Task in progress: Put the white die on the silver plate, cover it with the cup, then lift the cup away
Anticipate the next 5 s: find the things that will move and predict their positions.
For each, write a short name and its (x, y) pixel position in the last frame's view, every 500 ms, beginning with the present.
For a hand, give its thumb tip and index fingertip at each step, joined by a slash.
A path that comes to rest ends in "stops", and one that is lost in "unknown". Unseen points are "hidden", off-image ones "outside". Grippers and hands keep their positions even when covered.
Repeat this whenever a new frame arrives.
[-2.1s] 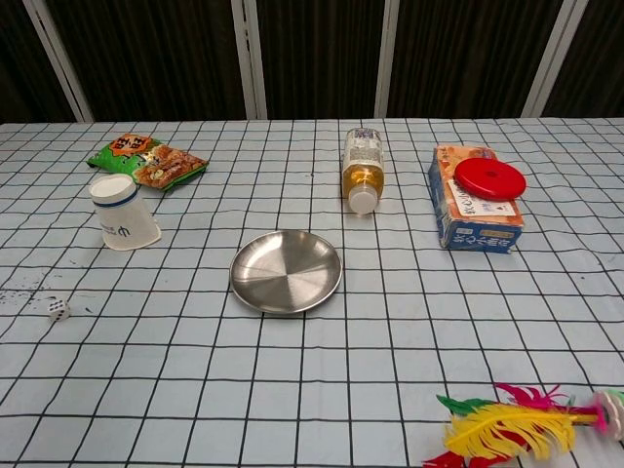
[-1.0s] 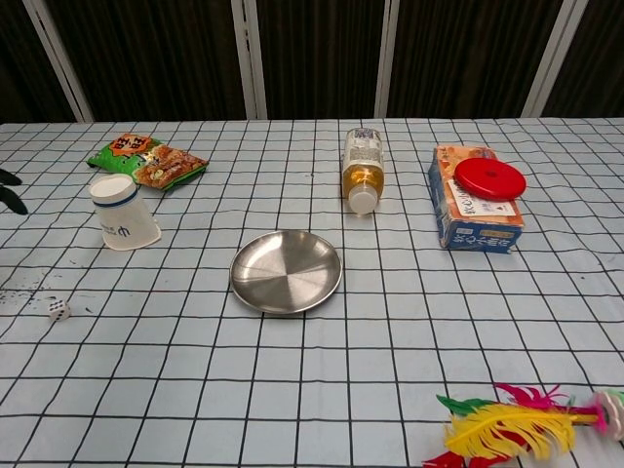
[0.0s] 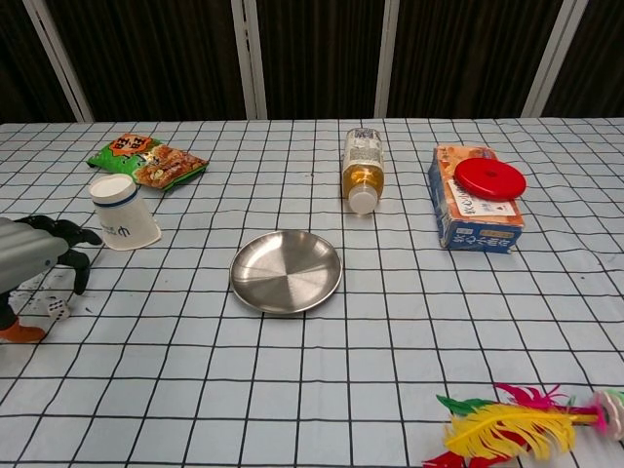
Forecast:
white die: (59, 309) (60, 308) (62, 306) (58, 306) (55, 307) (49, 310) (63, 297) (126, 278) (245, 257) (304, 273) (310, 280)
robot hand: (44, 334)/(78, 293) (55, 327)/(77, 300) (55, 321)/(71, 301) (50, 319)/(66, 300) (51, 318)/(65, 300) (47, 321)/(58, 303) (62, 307)/(72, 289) (123, 288)/(133, 268) (245, 266)/(252, 248) (301, 278)/(308, 261) (287, 269)/(300, 247)

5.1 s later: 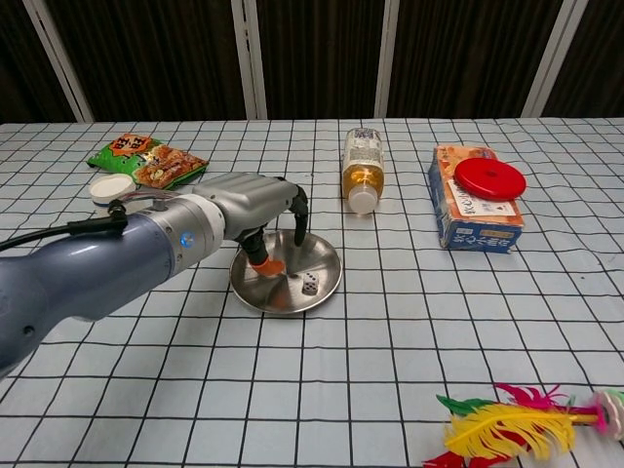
white paper cup: (124, 214) (124, 214) (124, 214) (124, 214) (124, 214) (124, 214) (124, 214) (124, 214) (116, 215) (112, 209) (152, 176)
robot hand: (284, 267)/(298, 245) (173, 230)/(218, 125) (58, 205)/(105, 98) (79, 209)/(121, 122) (92, 212)/(128, 149) (97, 212)/(129, 160) (103, 207)/(134, 160) (109, 213)/(139, 166) (107, 216)/(131, 176) (104, 207)/(121, 175) (142, 170)/(160, 135)

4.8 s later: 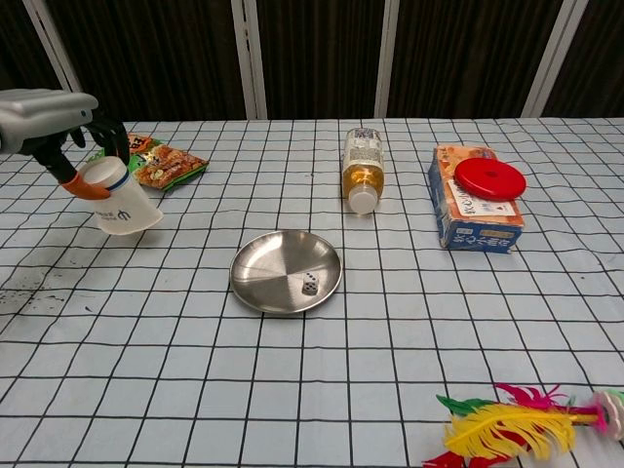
white paper cup: (118, 198) (202, 144) (311, 245) (318, 254) (297, 250) (288, 251) (282, 249) (284, 248) (290, 271) (278, 274) (272, 248)
silver plate: (286, 271) (286, 271) (286, 271) (286, 272) (285, 274) (285, 274) (285, 274) (285, 277) (289, 290) (283, 293) (274, 282)
robot hand: (110, 194)/(126, 163) (189, 135)/(211, 93) (310, 239)/(331, 205) (315, 251)/(336, 219) (294, 247)/(312, 217) (289, 250)/(308, 220) (284, 249)/(305, 220) (285, 251)/(308, 223) (297, 281)/(319, 255) (283, 284)/(305, 261) (276, 261)/(299, 240)

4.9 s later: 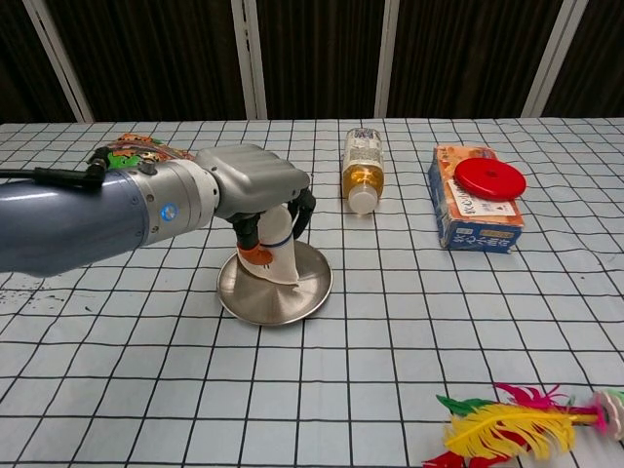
white paper cup: (269, 247) (284, 254) (265, 263) (266, 268) (273, 259) (273, 257) (285, 287) (276, 291) (262, 276) (254, 250) (263, 228)
silver plate: (274, 282) (276, 283) (277, 283) (278, 284) (278, 284) (278, 284) (283, 302) (284, 308) (279, 300) (269, 278) (269, 278)
robot hand: (271, 258)/(294, 237) (293, 272)/(315, 251) (274, 281)/(295, 261) (278, 285)/(297, 267) (285, 277)/(303, 258) (289, 276)/(304, 256) (308, 303)/(319, 287) (301, 308)/(307, 294) (285, 291)/(290, 279) (278, 262)/(282, 251) (288, 242)/(292, 229)

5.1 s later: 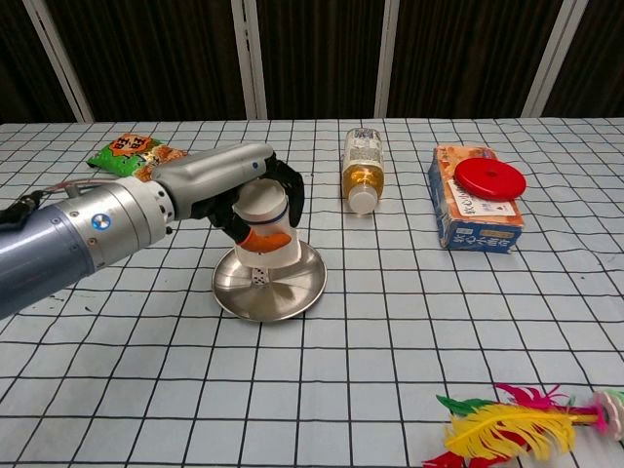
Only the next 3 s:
white paper cup: (265, 224) (167, 171) (99, 209) (113, 214) (121, 217) stops
robot hand: (291, 238)/(293, 225) (192, 182)/(197, 171) (125, 209)/(129, 201) (137, 214)/(141, 206) (135, 225)/(155, 169) outside outside

